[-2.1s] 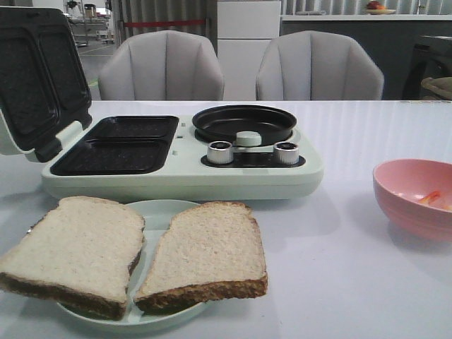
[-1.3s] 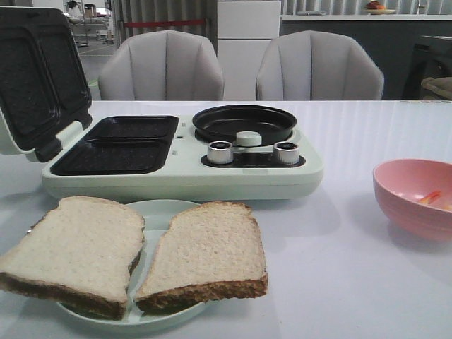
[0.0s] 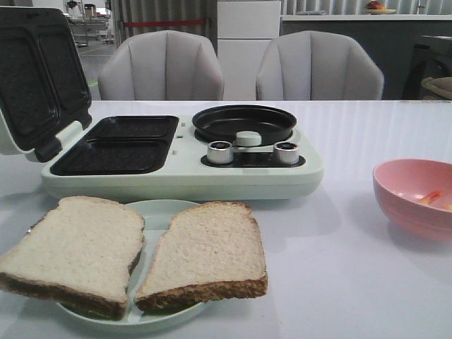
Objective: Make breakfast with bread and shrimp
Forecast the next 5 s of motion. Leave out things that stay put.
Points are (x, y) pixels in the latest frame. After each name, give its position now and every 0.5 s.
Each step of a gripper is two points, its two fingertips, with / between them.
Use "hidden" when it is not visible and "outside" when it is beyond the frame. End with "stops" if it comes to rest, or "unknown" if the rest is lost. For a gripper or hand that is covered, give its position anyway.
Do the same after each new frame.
pale bread slice: (76, 256) (76, 256) (76, 256) (76, 256) (76, 256) (76, 256) (92, 251) (101, 150) (112, 68) (132, 89) (136, 114)
robot's left gripper: outside outside outside outside outside (44, 245)/outside (34, 266)/(19, 291) (43, 161)/(33, 183) (66, 41)/(63, 59) (104, 79)/(102, 91) (111, 112)/(109, 122)

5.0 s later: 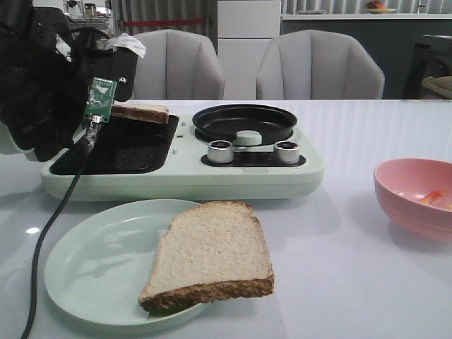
robot's left gripper: (111, 112)/(109, 122) (112, 98)/(111, 136) (86, 35)/(104, 76) outside outside outside stops
robot's right gripper: outside outside outside outside outside outside outside outside (418, 38)/outside (286, 176)/(333, 197) (232, 222)/(270, 247)

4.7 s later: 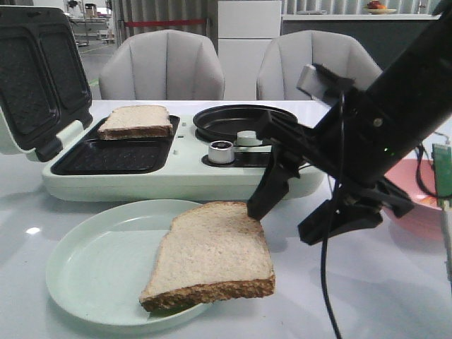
brown bread slice: (211, 256) (210, 256) (190, 164) (120, 120) (113, 139) (114, 143) stops
robot's right gripper: (258, 211)/(302, 233) (234, 222)/(260, 240) (225, 126)/(239, 137) (140, 68)/(153, 79) (126, 81)/(149, 99) (132, 41)/(167, 60) outside outside outside outside outside

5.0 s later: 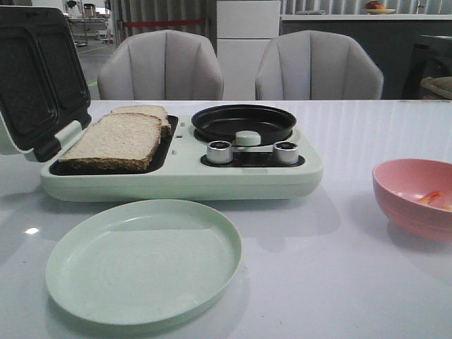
sandwich maker lid: (38, 82) (38, 82) (45, 83) (56, 83) (67, 84) (95, 109) (112, 124) stops
robot's left gripper: outside outside outside outside (9, 34)/(19, 17) (147, 54)/(157, 45) (178, 98)/(188, 92) (121, 5)/(132, 1) outside outside outside

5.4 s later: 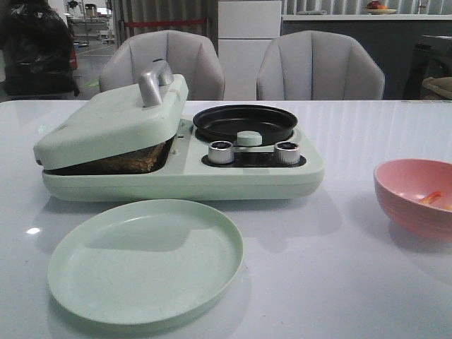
pink bowl: (425, 199) (425, 199) (425, 199) (407, 169) (360, 89) (291, 33) (244, 44) (236, 50) (241, 60) (250, 46) (331, 49)
shrimp: (430, 200) (430, 200) (430, 200) (409, 171) (352, 94) (281, 53) (230, 75) (229, 84) (246, 105) (263, 129) (263, 129)
shrimp: (448, 208) (448, 208) (448, 208) (426, 179) (367, 100) (300, 55) (253, 78) (249, 91) (249, 131) stops
robot's right gripper: outside outside outside outside (408, 97)/(421, 98) (316, 25)/(328, 27) (275, 42)/(286, 41) (258, 31)/(268, 24) (255, 31)/(263, 19) (278, 30)/(289, 25) outside

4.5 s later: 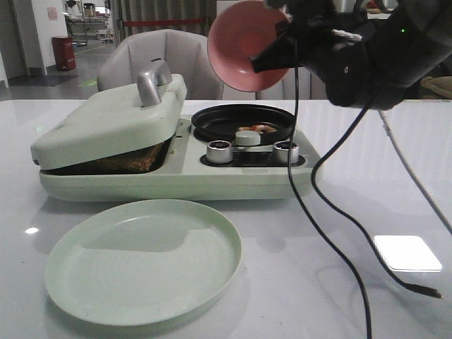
pink bowl: (250, 46) (332, 49) (412, 53) (394, 114) (377, 172) stops
robot's right gripper: (278, 30)/(290, 25) outside outside (426, 152)/(440, 155) (401, 171)/(422, 175) (419, 62)/outside outside outside outside stops

